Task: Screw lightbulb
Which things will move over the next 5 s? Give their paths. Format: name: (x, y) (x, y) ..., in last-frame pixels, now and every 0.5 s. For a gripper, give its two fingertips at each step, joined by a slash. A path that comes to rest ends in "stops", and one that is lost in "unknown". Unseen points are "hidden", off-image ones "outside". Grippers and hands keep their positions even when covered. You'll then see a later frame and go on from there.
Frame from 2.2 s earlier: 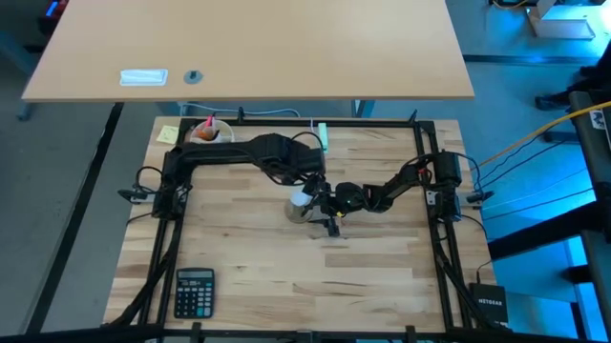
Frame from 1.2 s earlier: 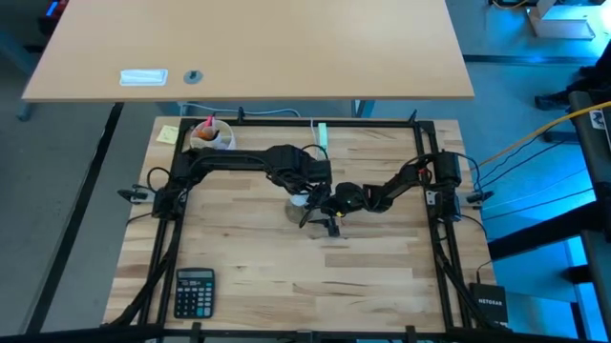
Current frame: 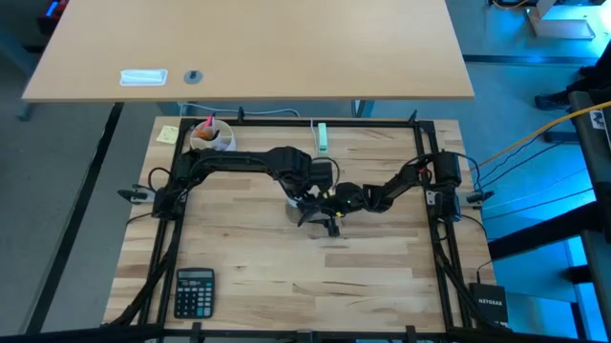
robot's left gripper: (297, 190)/(305, 203) (308, 189)/(301, 204) (308, 189)/(303, 205) (303, 187)/(298, 203) (303, 182)/(298, 205) (293, 182)/(298, 207) (274, 158)/(286, 178) (289, 173)/(307, 184) (297, 183)/(314, 194) (294, 187)/(310, 199) (293, 186)/(308, 199)

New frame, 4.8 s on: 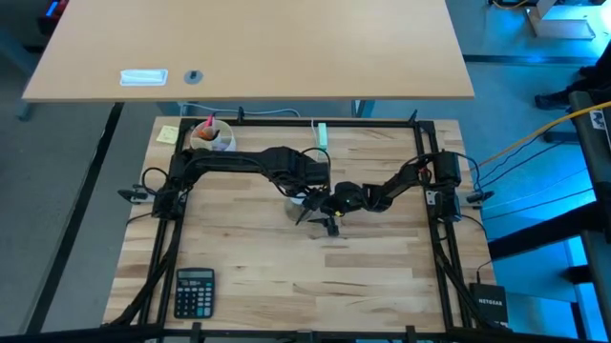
robot's left gripper: (293, 185)/(309, 198) (293, 186)/(308, 199) (297, 185)/(304, 201) (306, 186)/(294, 200) (309, 190)/(292, 196) (310, 191)/(293, 198) (310, 190)/(294, 199) (306, 189)/(291, 200) (303, 186)/(289, 198) (307, 186)/(289, 201) (313, 185)/(297, 202)

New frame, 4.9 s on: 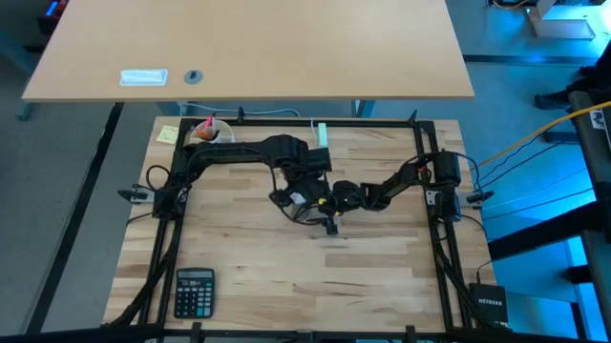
robot's left gripper: (312, 185)/(295, 201) (318, 183)/(303, 201) (291, 170)/(304, 191) (292, 179)/(310, 195) (286, 180)/(308, 190) (288, 185)/(309, 195) (288, 185)/(309, 197) (287, 181)/(309, 191) (288, 178)/(310, 185) (288, 182)/(309, 191) (291, 183)/(306, 191)
robot's right gripper: (306, 221)/(304, 207) (306, 221)/(304, 208) (307, 221)/(304, 208) (306, 220)/(305, 206) (304, 214)/(304, 201) (303, 214)/(303, 201) (301, 208)/(303, 191) stops

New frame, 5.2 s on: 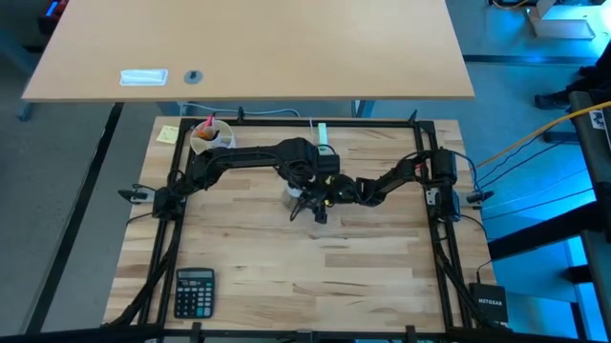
robot's left gripper: (293, 182)/(304, 193) (300, 178)/(296, 195) (310, 180)/(295, 190) (310, 178)/(300, 194) (291, 157)/(298, 175) (298, 149)/(313, 160) (286, 169)/(304, 176) (292, 175)/(309, 180) (291, 181)/(307, 187) (294, 180)/(304, 190) (303, 176)/(295, 191)

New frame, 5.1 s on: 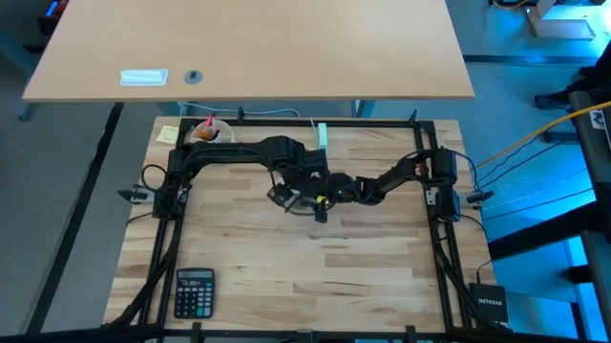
robot's left gripper: (304, 177)/(293, 190) (306, 179)/(292, 190) (307, 180)/(294, 191) (307, 179)/(295, 191) (303, 176)/(292, 189) (301, 174)/(292, 189) (301, 174)/(292, 188) (299, 166)/(291, 188) (290, 166)/(294, 188) (290, 164)/(296, 185) (290, 172)/(307, 185)

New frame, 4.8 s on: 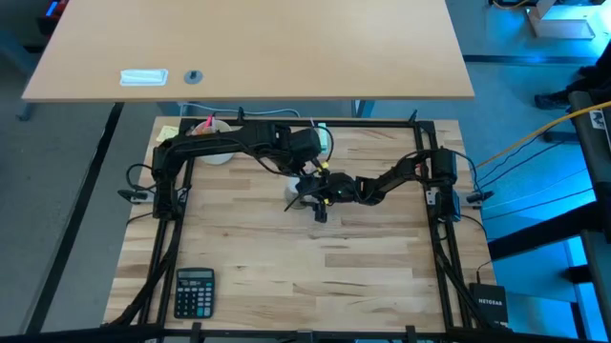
robot's left gripper: (300, 166)/(312, 185) (285, 170)/(306, 180) (287, 176)/(307, 186) (290, 178)/(304, 186) (296, 175)/(298, 190) (305, 176)/(294, 189) (306, 176)/(295, 189) (307, 176)/(295, 188) (306, 174)/(294, 190) (303, 170)/(294, 192) (298, 166)/(291, 190)

